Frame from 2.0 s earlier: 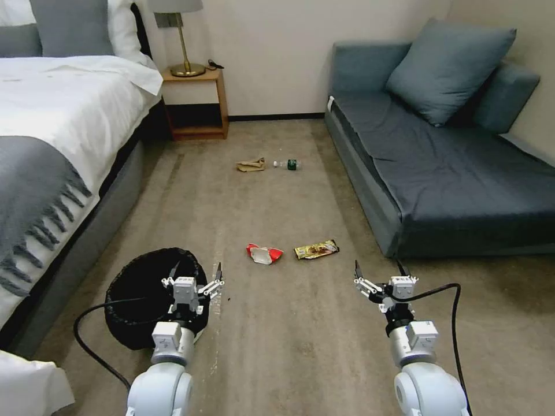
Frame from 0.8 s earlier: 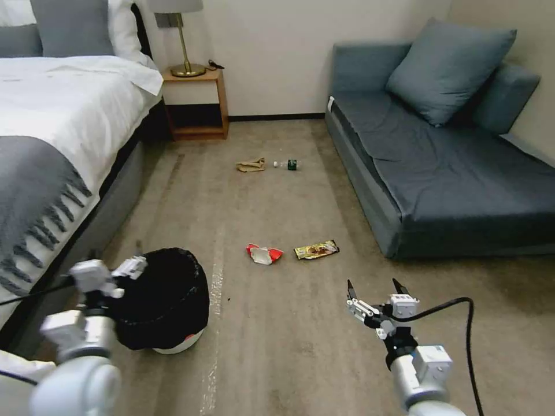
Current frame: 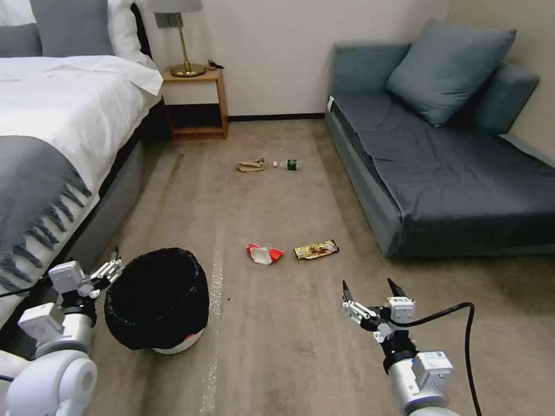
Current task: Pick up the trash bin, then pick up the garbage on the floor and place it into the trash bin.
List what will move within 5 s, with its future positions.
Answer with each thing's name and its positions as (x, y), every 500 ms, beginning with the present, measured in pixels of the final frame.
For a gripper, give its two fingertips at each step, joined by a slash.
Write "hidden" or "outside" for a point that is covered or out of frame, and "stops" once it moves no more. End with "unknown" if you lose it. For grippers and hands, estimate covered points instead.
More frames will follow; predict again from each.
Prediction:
trash bin with black liner: (157, 300) (157, 300) (157, 300) (157, 301) (156, 303) (158, 301) (132, 302) (111, 305) (113, 303) (116, 300) (118, 298)
red and white wrapper: (265, 254) (265, 254) (265, 254) (265, 254) (265, 254) (265, 254) (265, 254) (265, 254) (264, 259) (263, 264) (263, 270)
yellow snack wrapper: (317, 250) (317, 250) (317, 250) (317, 250) (317, 250) (317, 250) (317, 250) (317, 250) (317, 255) (318, 260) (318, 265)
robot's left gripper: (73, 263)/(117, 250) (77, 300)/(118, 284) (92, 304)/(129, 288) (98, 308)/(133, 293) (113, 308)/(130, 301) (114, 303)/(118, 301) (82, 293)/(85, 292) (65, 294)/(69, 293) (70, 291)/(74, 290) (73, 290)/(76, 289) (77, 288)/(80, 287)
robot's right gripper: (390, 281)/(345, 282) (390, 279)/(346, 282) (387, 282)/(344, 285) (385, 279)/(342, 285) (379, 281)/(336, 287) (376, 282)/(333, 289) (377, 282)/(334, 286) (370, 280)/(329, 284) (369, 279)/(328, 283) stops

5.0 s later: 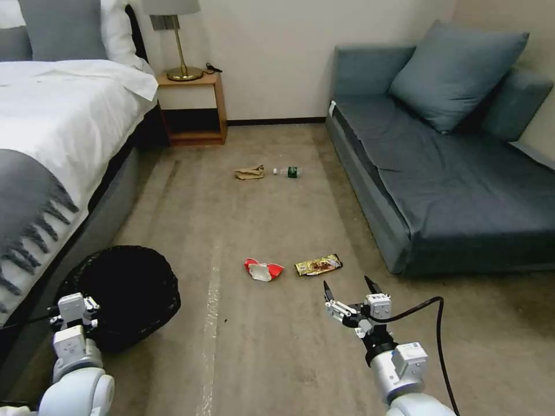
trash bin with black liner: (118, 298) (121, 300) (121, 300) (121, 302) (120, 303) (120, 301) (120, 301) (118, 302) (122, 303) (126, 304) (130, 307)
red and white wrapper: (263, 270) (263, 279) (262, 289) (261, 302) (261, 315) (260, 328) (260, 338) (259, 341) stops
yellow snack wrapper: (318, 265) (319, 274) (320, 283) (322, 296) (323, 308) (325, 322) (326, 331) stops
crumpled brown paper: (250, 173) (249, 178) (248, 181) (247, 186) (246, 193) (244, 198) (244, 202) stops
plastic bottle with green label: (288, 172) (288, 176) (288, 180) (288, 185) (288, 191) (288, 197) (289, 200) stops
robot's left gripper: (77, 288)/(80, 287) (80, 292)/(84, 290) (80, 292)/(83, 290) (80, 294)/(84, 293) (80, 294)/(84, 293) (80, 293)/(83, 292) (80, 293)/(83, 292) (75, 292)/(79, 291) (86, 296)/(89, 295) (86, 297)/(90, 296) (94, 293)/(97, 292)
robot's right gripper: (366, 278)/(326, 283) (365, 277)/(326, 282) (364, 274)/(325, 279) (363, 275)/(324, 280) (362, 278)/(324, 283) (360, 277)/(322, 282) (359, 279)/(320, 284) (357, 260)/(323, 273) (313, 260)/(289, 281) (268, 278)/(250, 304) (268, 312)/(253, 341)

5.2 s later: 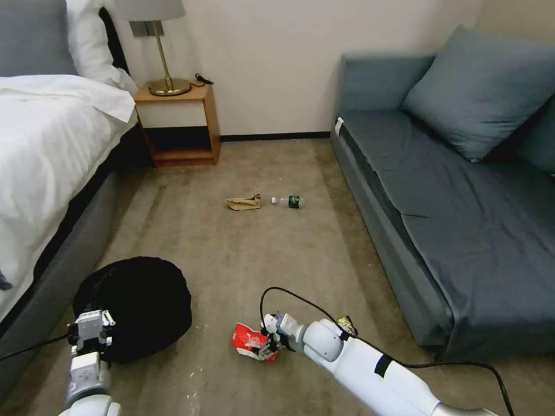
trash bin with black liner: (132, 309) (132, 311) (133, 310) (137, 311) (147, 309) (159, 299) (161, 296) (164, 298) (160, 303) (157, 307) (154, 310)
red and white wrapper: (256, 343) (255, 347) (256, 344) (248, 326) (224, 293) (154, 276) (156, 292) (162, 312) (159, 317) (156, 322) (154, 325)
robot's left gripper: (95, 297)/(99, 296) (96, 301)/(99, 301) (96, 300)/(100, 299) (98, 304)/(101, 303) (107, 299)/(110, 298) (120, 288)/(123, 288) (125, 281)/(129, 281) (127, 286)/(130, 286) (120, 291)/(123, 291) (120, 295)/(123, 294) (116, 299)/(119, 299)
robot's right gripper: (267, 318)/(253, 347) (264, 324)/(251, 352) (263, 337)/(257, 349) (258, 341)/(258, 341) (221, 293)/(221, 293) (156, 281)/(155, 281) (161, 288)/(156, 293) (185, 279)/(165, 302) (213, 269)/(191, 299) (282, 281)/(271, 310) (316, 305)/(312, 335)

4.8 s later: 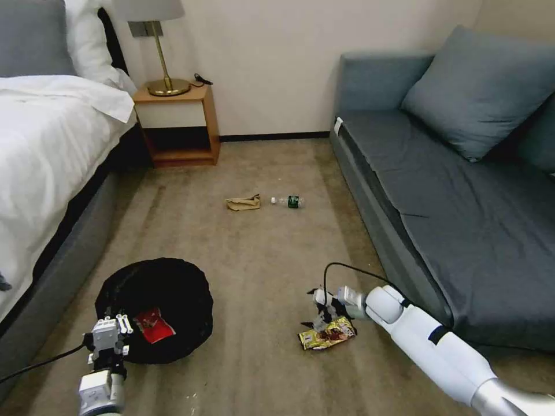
trash bin with black liner: (154, 310) (154, 309) (157, 311) (158, 312) (159, 314) (162, 311) (166, 308) (166, 307) (166, 306) (165, 305) (159, 302)
red and white wrapper: (154, 325) (154, 324) (158, 326) (158, 327) (159, 327) (162, 324) (166, 320) (167, 319) (168, 319) (167, 318) (161, 317)
yellow snack wrapper: (327, 335) (327, 335) (328, 338) (327, 338) (327, 337) (256, 307) (185, 279) (180, 286) (176, 296) (173, 307) (167, 305)
robot's left gripper: (116, 299)/(120, 299) (115, 299)/(118, 298) (119, 300)/(122, 299) (120, 301)/(123, 301) (120, 301)/(123, 301) (121, 300)/(124, 300) (128, 296)/(131, 296) (129, 297)/(132, 296) (128, 295)/(131, 294) (127, 295)/(130, 295) (118, 293)/(121, 292)
robot's right gripper: (310, 295)/(304, 324) (323, 314)/(319, 344) (325, 322)/(321, 347) (323, 332)/(321, 341) (320, 334)/(320, 334) (267, 289)/(267, 289) (178, 266)/(178, 266) (174, 273)/(173, 273) (182, 284)/(180, 286) (193, 275)/(174, 291) (237, 244)/(207, 265)

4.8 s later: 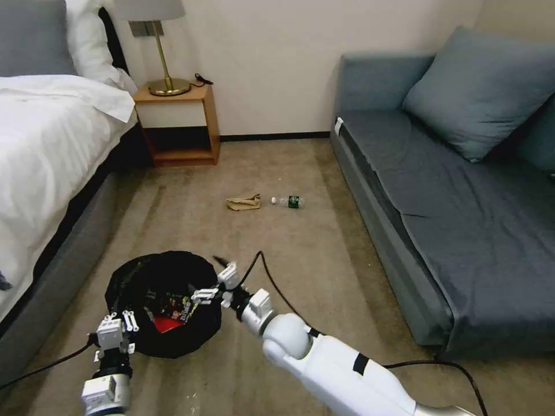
trash bin with black liner: (163, 304) (152, 299) (149, 302) (147, 305) stops
red and white wrapper: (165, 317) (154, 315) (152, 318) (151, 320) stops
yellow snack wrapper: (171, 306) (162, 303) (160, 306) (158, 308) (156, 311) stops
crumpled brown paper: (244, 203) (244, 203) (244, 203) (244, 203) (243, 206) (242, 217) (240, 229) (238, 246) (235, 271) (231, 297) (228, 318)
plastic bottle with green label: (289, 202) (289, 202) (289, 202) (289, 203) (289, 205) (290, 216) (290, 227) (291, 243) (293, 268) (294, 293) (296, 315)
robot's left gripper: (123, 294)/(127, 293) (108, 292)/(112, 291) (104, 295)/(107, 294) (102, 297)/(105, 296) stops
robot's right gripper: (213, 258)/(184, 280) (276, 237)/(248, 251) (300, 245)/(273, 255) (301, 248)/(274, 258) (302, 251)/(276, 261) (300, 251)/(274, 261) (301, 250)/(275, 260) (301, 251)/(275, 261) (300, 252)/(274, 262) (300, 253)/(274, 263) (297, 255)/(271, 267)

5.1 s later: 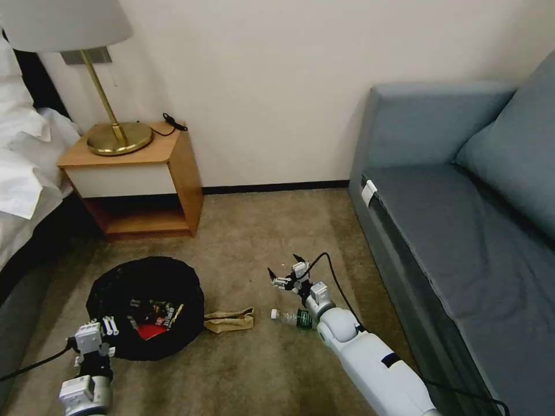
trash bin with black liner: (146, 309) (139, 309) (133, 310) (131, 311) (132, 312) (131, 312) (130, 315) (131, 316) (133, 316) (136, 315) (137, 314)
red and white wrapper: (149, 324) (142, 326) (137, 327) (136, 328) (137, 330) (137, 330) (136, 331) (136, 333) (138, 333) stops
yellow snack wrapper: (156, 313) (150, 313) (145, 314) (143, 315) (144, 317) (144, 317) (143, 319) (144, 320) (145, 320) stops
crumpled brown paper: (228, 321) (227, 319) (227, 319) (227, 319) (227, 320) (226, 316) (229, 303) (215, 261) (162, 265) (137, 289) (142, 303)
robot's left gripper: (104, 301)/(107, 300) (97, 301)/(100, 300) (90, 303)/(93, 302) (87, 303)/(90, 302) (88, 306)/(91, 305) (88, 307)/(91, 306) (87, 309)/(90, 308) (88, 310)/(91, 309) (91, 310)/(94, 309) (95, 308)/(98, 308) (99, 306)/(102, 305)
robot's right gripper: (294, 255)/(269, 269) (265, 250)/(244, 270) (244, 275)/(231, 300) (238, 303)/(228, 332) (247, 308)/(239, 332) (244, 315)/(242, 323) (245, 311)/(245, 312) (244, 261)/(243, 261) (164, 280)/(163, 281) (168, 307)/(167, 308) (167, 307)/(163, 314)

